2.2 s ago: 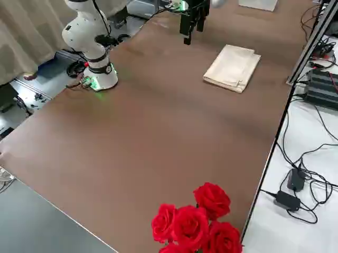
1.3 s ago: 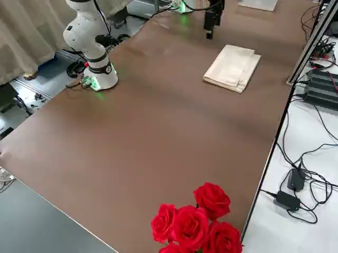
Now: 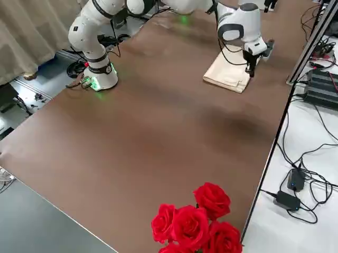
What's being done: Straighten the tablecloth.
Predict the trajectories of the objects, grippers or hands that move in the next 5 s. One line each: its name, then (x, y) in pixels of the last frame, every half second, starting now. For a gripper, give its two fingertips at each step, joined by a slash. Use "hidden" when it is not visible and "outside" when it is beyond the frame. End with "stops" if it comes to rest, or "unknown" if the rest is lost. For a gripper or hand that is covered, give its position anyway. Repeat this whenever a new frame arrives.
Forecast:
robot's left gripper: (266, 12)/(272, 8) (262, 33)/(265, 29) (257, 48)/(259, 45) (253, 51)/(257, 47) (250, 54)/(253, 50) (251, 54)/(252, 52) (252, 53)/(252, 53) (250, 52)/(251, 52) (241, 50)/(241, 50) (230, 48)/(230, 48) (221, 44)/(221, 44)
robot's right gripper: (252, 76)/(252, 76) (250, 84)/(250, 84) (245, 84)/(245, 84) stops

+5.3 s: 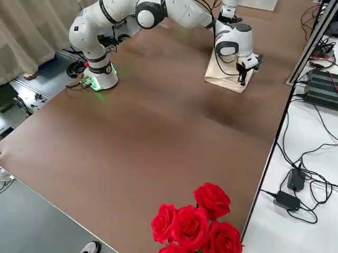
cream tablecloth: (230, 66) (228, 66) (225, 66) (221, 66) (217, 67) stops
robot's left gripper: (216, 41)/(217, 41) (207, 40)/(207, 40) (200, 38)/(201, 38) (197, 37)/(198, 37) (198, 36)/(205, 34) (226, 20)/(233, 17) (250, 3)/outside outside outside outside outside
robot's right gripper: (243, 85)/(243, 84) (243, 84)/(243, 84) (243, 85)/(243, 84) (243, 85)/(243, 84) (243, 85)/(243, 84) (244, 87)/(247, 78) (236, 78)/(240, 67) (214, 79)/(219, 65) (209, 80)/(213, 66) (208, 88)/(213, 74) (209, 88)/(212, 74)

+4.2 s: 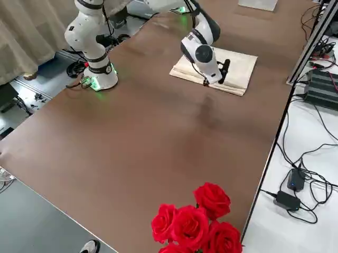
cream tablecloth: (215, 67) (215, 67) (215, 67) (215, 67) (215, 67) (214, 70) (211, 76) (200, 90) (190, 102) (181, 110) (173, 118)
robot's right gripper: (208, 83)/(213, 69) (208, 89)/(212, 76) (209, 87)/(213, 74) (209, 85)/(213, 71) (209, 82)/(213, 71) (211, 78)/(211, 78) (207, 86)/(208, 85) (195, 97)/(195, 96) (178, 108)/(178, 107) (163, 119)/(163, 118) (160, 123)/(160, 120)

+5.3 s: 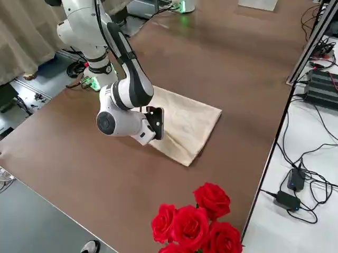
cream tablecloth: (168, 123) (167, 124) (167, 124) (167, 124) (167, 124) (167, 124) (168, 124) (168, 123) (169, 122) (169, 120) (176, 113)
robot's right gripper: (160, 129)/(160, 117) (160, 133)/(160, 114) (158, 137)/(159, 119) (153, 140)/(157, 125) (152, 142)/(156, 129) (153, 141)/(156, 129) (155, 136)/(156, 131) (161, 123)/(161, 123) (170, 104)/(170, 103) (187, 84)/(187, 83) (198, 69)/(198, 68)

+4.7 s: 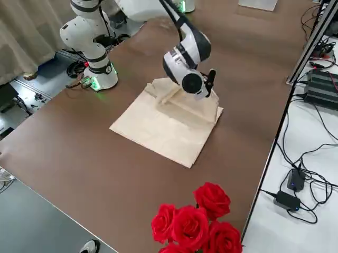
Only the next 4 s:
cream tablecloth: (170, 120) (180, 109) (190, 98) (200, 86) stops
robot's right gripper: (191, 77)/(191, 77) (203, 62)/(203, 61) (219, 39)/(219, 38) (220, 40)/(224, 28) (219, 52)/(224, 36) (214, 62)/(216, 47) (197, 51)/(205, 37) (186, 39)/(197, 26) (184, 40)/(195, 28)

